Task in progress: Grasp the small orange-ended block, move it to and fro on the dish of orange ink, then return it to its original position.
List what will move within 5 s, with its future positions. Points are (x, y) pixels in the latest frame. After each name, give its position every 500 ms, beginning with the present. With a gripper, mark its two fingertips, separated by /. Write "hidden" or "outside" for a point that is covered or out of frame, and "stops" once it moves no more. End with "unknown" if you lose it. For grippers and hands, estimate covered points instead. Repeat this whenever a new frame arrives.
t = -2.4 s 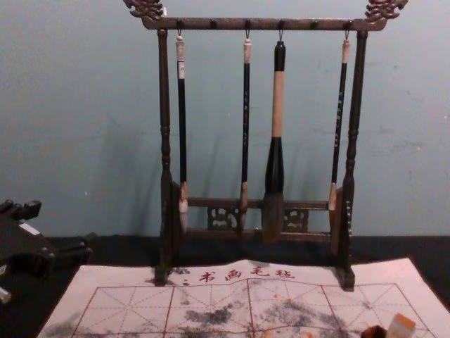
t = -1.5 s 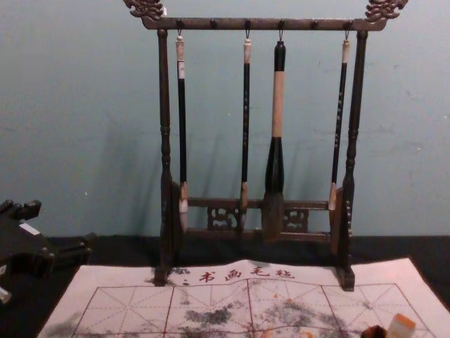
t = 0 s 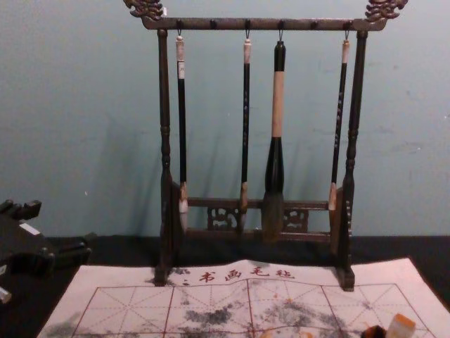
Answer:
right gripper: outside outside outside (444, 311)/(416, 337) (425, 310)/(394, 337) (415, 306)/(381, 337) (411, 305)/(376, 337) (406, 308)/(380, 334) (402, 314)/(392, 328) (401, 315)/(394, 327) (401, 306)/(394, 317)

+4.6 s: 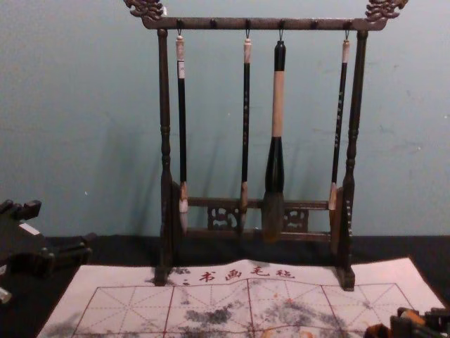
small orange-ended block: (404, 329) (401, 322) (400, 294) (380, 290) (345, 305) (311, 321) (286, 332) (271, 336) (260, 336) (248, 337) (264, 332)
right gripper: (401, 315)/(394, 327) (400, 304)/(393, 315) (403, 272)/(396, 281) (381, 268)/(374, 278) (341, 286)/(335, 300) (301, 305)/(297, 322) (272, 324)/(269, 335) (257, 332)/(254, 337) (247, 333)/(243, 337) (236, 334)/(232, 337) (254, 324)/(249, 337)

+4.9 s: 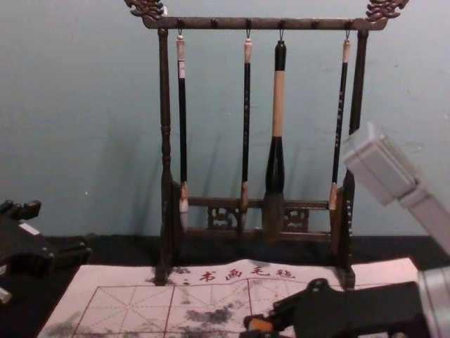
small orange-ended block: (258, 332) (286, 334) hidden (264, 337) (262, 333) (278, 332) hidden hidden (259, 337) (277, 331) hidden
right gripper: (249, 323)/(244, 337) (274, 330)/(270, 337) (273, 337)/(269, 337) (249, 337)/(245, 337) (251, 326)/(247, 337) (268, 323)/(264, 337) (264, 332)/(260, 337) (257, 337)/(252, 337) (247, 334)/(243, 337) (266, 323)/(262, 337) (269, 335)/(265, 337)

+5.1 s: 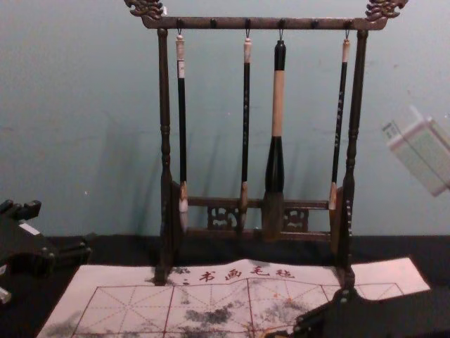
small orange-ended block: hidden hidden (271, 335) (287, 334) (297, 326) (346, 296) (399, 277) (400, 293) (398, 306) (393, 315) (389, 325)
right gripper: (269, 337)/(265, 337) (262, 336)/(258, 337) (259, 332)/(254, 337) (275, 329)/(271, 337) (286, 310)/(282, 326) (341, 272)/(336, 286) (397, 251)/(390, 263) (397, 266)/(390, 278) (393, 280)/(386, 293) (388, 295)/(381, 308) (382, 309)/(375, 322)

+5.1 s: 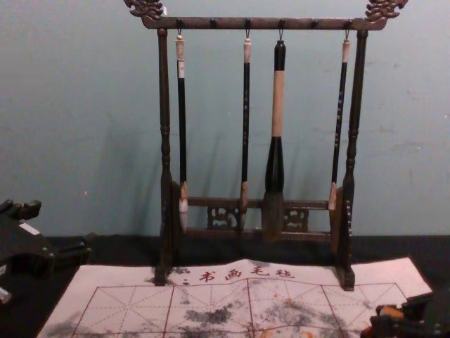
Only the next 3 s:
small orange-ended block: (388, 327) (388, 327) (392, 327) (396, 327) (398, 329) stops
right gripper: (381, 312)/(374, 325) (381, 312)/(374, 326) (382, 308)/(369, 331) (388, 290)/(367, 323) (401, 257)/(376, 294) (414, 224)/(386, 265) outside

